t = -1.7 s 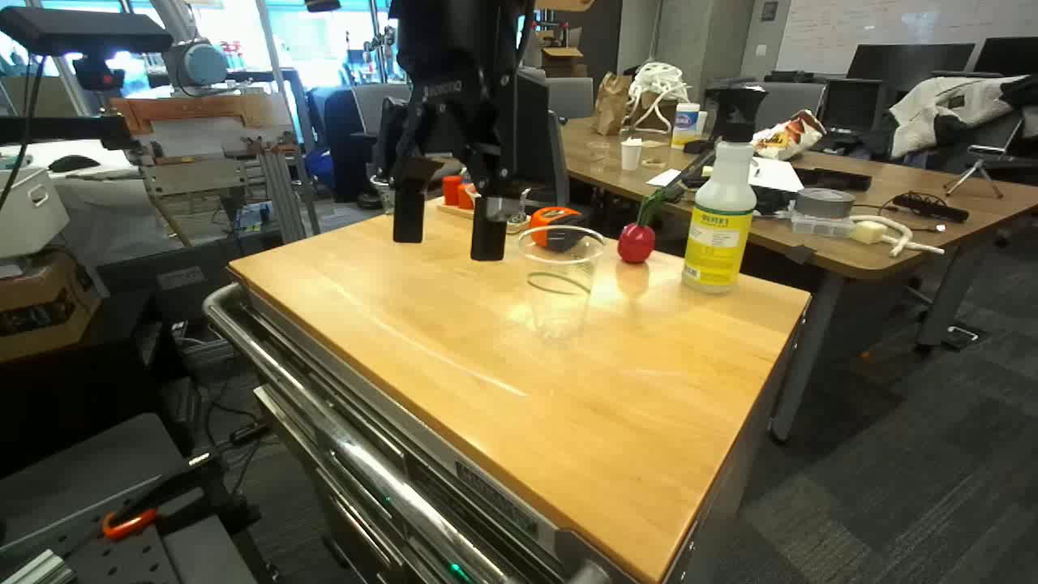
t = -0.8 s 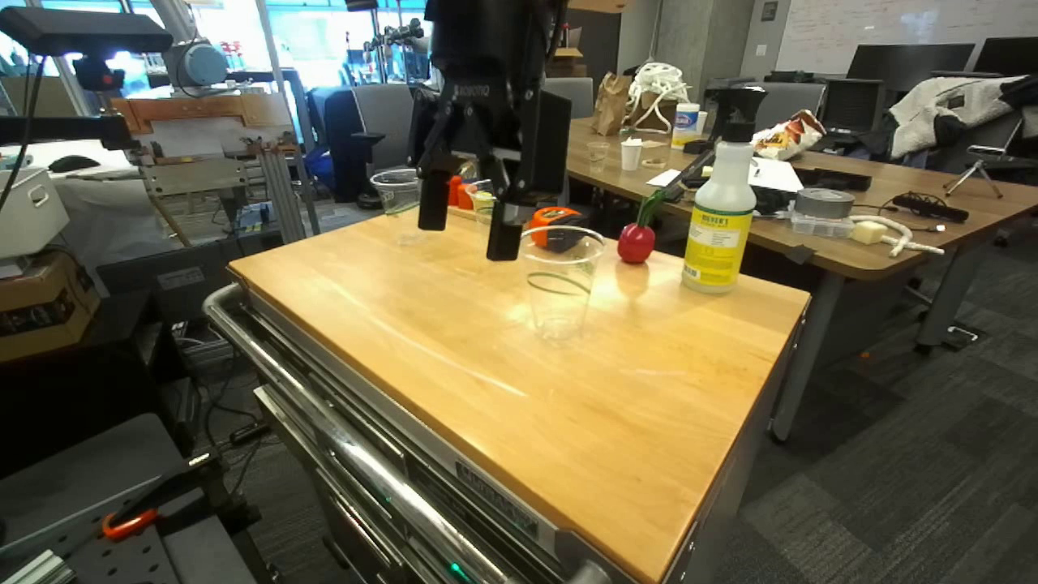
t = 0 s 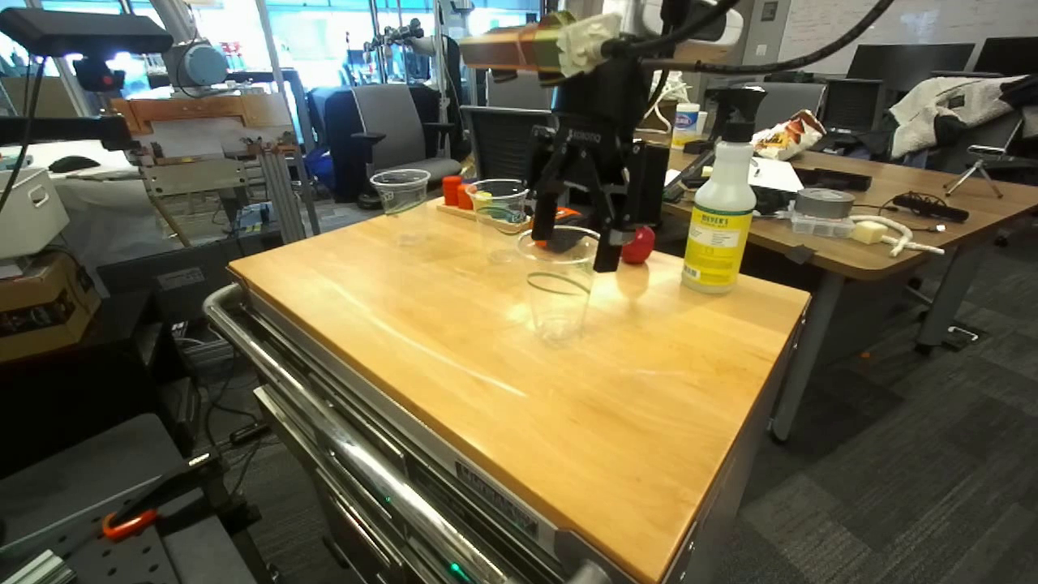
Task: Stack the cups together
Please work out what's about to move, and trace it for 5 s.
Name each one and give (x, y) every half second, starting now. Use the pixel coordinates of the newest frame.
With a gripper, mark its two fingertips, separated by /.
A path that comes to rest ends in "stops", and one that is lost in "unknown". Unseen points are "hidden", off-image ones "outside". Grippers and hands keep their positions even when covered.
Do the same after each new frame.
clear plastic cup: (560, 284) (565, 286) (571, 289) (571, 288) (549, 250) (539, 176) (529, 145) (511, 158) (496, 177) (500, 217) (500, 217)
gripper: (604, 273)/(544, 245) (627, 288)/(584, 267) (610, 286)/(600, 281) (596, 271)/(593, 269) (557, 231)/(554, 230) (559, 145)/(557, 143) (538, 106)/(536, 105) (514, 123)/(512, 121) (513, 160)/(510, 158) (528, 166)/(506, 152) (572, 170)/(523, 158)

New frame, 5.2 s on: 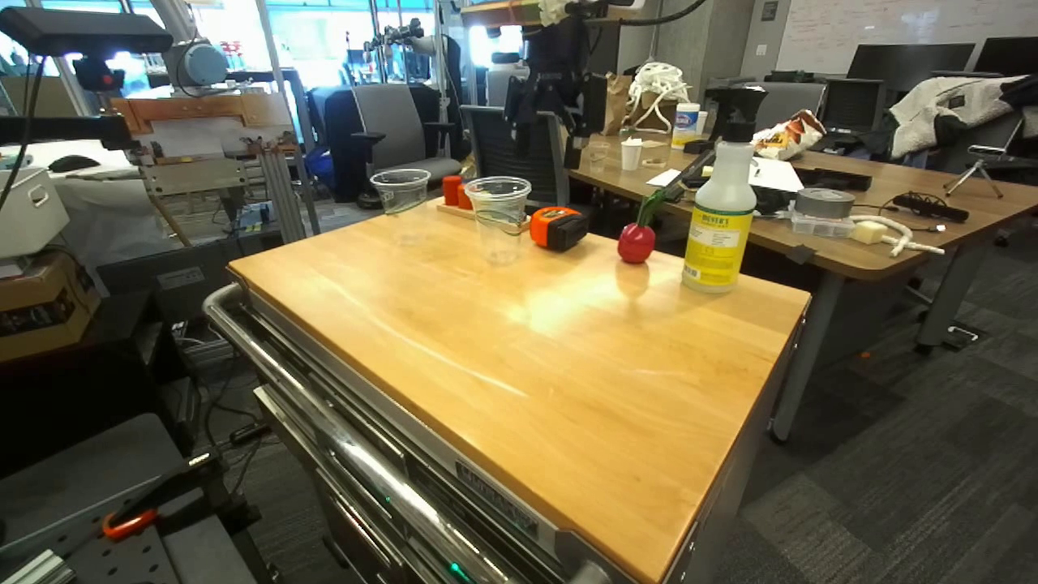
clear plastic cup: (500, 217) (500, 217) (500, 217) (499, 218) (495, 219) (489, 201) (467, 179) (431, 156) (394, 133) (389, 139) (394, 157)
clear plastic cup: (501, 221) (501, 221) (501, 221) (500, 222) (495, 224) (489, 206) (468, 184) (432, 161) (396, 138) (390, 144) (396, 161)
gripper: (571, 171)/(523, 163) (553, 183)/(510, 176) (545, 207)/(504, 197) (524, 229)/(505, 221) (505, 231)/(503, 229) (503, 226)/(501, 225) (491, 159)/(489, 158) (437, 111)/(435, 110) (403, 120)/(400, 119) (407, 138)/(405, 137) (418, 154)/(416, 153)

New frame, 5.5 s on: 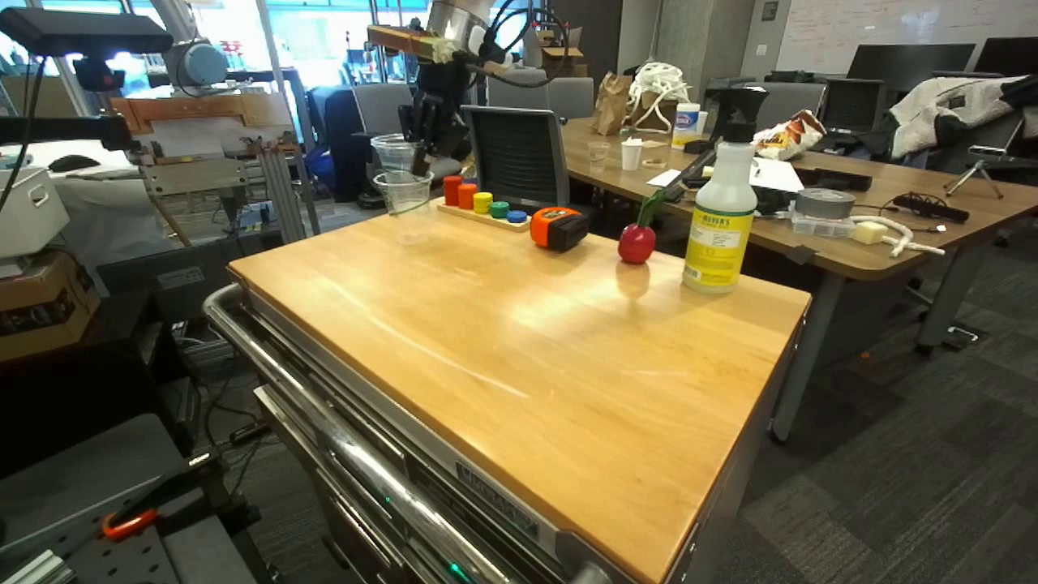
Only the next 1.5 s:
clear plastic cup: (401, 175) (408, 185) (416, 195) (423, 204)
clear plastic cup: (402, 180) (409, 189) (417, 199) (423, 208)
gripper: (420, 178)/(418, 177) (430, 182)/(411, 175) (450, 164)/(410, 152) (499, 140)/(453, 142)

